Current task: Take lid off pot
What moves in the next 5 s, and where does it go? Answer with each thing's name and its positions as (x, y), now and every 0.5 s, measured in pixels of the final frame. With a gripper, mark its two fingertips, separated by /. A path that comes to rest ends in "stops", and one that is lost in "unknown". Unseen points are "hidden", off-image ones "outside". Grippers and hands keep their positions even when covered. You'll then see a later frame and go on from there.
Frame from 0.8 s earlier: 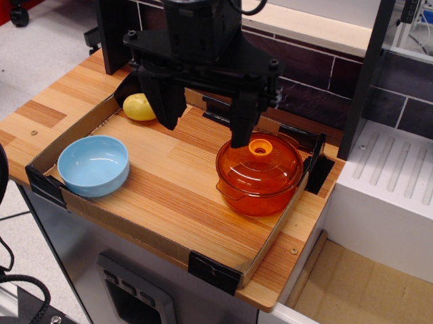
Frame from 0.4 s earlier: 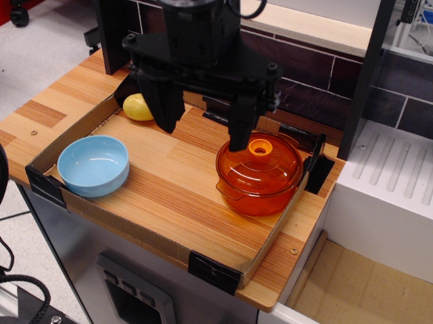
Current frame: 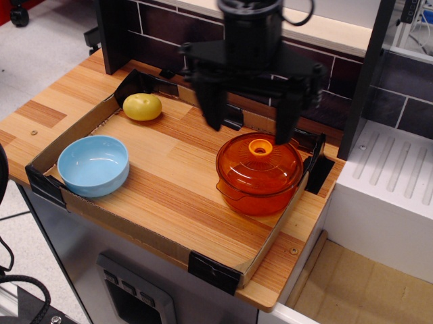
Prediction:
transparent orange pot lid: (260, 163) (260, 163) (260, 163) (260, 163) (259, 162) (259, 161) (254, 140) (227, 98) (190, 117) (179, 136) (182, 150)
black robot gripper: (216, 130)/(281, 144) (222, 139)/(282, 151) (226, 147)/(283, 157) (228, 152)/(283, 162) (236, 154)/(277, 161) (245, 154)/(272, 160) (239, 131)/(267, 135) (210, 86)/(239, 87) (174, 107)/(200, 110) (164, 127)/(187, 130) (164, 134)/(194, 138)

